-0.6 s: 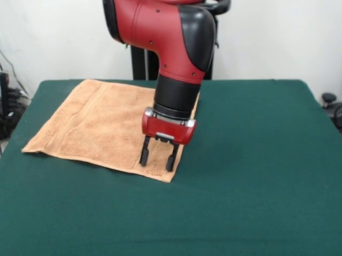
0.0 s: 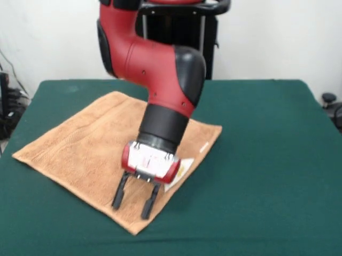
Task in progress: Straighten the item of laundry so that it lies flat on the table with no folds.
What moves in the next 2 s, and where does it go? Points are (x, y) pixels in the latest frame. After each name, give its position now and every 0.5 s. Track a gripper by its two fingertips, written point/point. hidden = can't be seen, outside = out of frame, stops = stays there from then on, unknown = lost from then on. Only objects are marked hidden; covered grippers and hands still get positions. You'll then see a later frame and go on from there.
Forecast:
orange towel: (120, 154) (118, 168) stops
gripper: (141, 217)/(119, 208) (122, 241)/(100, 231) (126, 235)/(107, 224) (134, 210)/(116, 200) (134, 182)/(117, 173)

